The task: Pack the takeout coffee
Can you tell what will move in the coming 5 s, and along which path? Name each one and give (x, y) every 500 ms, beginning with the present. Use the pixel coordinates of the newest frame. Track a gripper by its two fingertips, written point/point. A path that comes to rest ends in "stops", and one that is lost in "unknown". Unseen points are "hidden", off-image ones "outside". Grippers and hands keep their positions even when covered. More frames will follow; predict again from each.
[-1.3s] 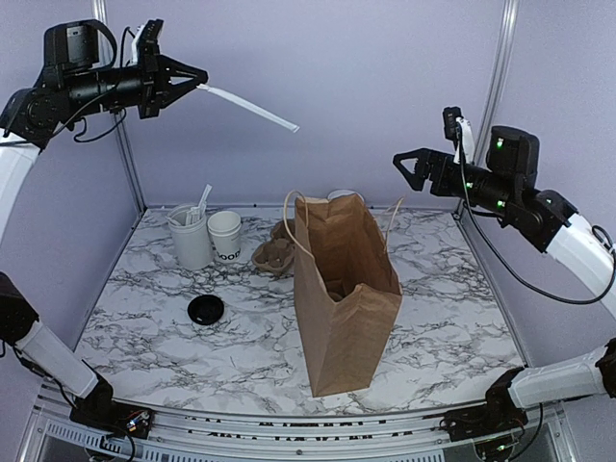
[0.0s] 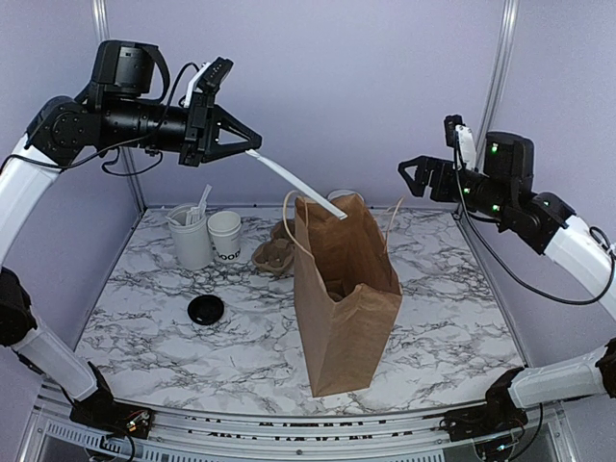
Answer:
white paper-wrapped straw: (297, 183) (314, 194) (326, 235) (331, 289) hidden hidden hidden hidden hidden hidden hidden
robot's left gripper: (260, 142)/(260, 142) (281, 160)/(281, 160) (297, 157)/(305, 153) (269, 151)/(302, 141) (191, 182)/(231, 174) (144, 254)/(179, 244) (135, 273)/(169, 261) (119, 273)/(154, 262) (98, 261)/(130, 250) (115, 255)/(148, 249) (121, 261)/(153, 259)
robot's right gripper: (401, 167)/(435, 171) (406, 167)/(439, 173) (409, 167)/(443, 174) (413, 169)/(447, 176) (425, 203)/(462, 209) (445, 236)/(480, 242) (456, 257)/(490, 262) (452, 259)/(485, 261) stops

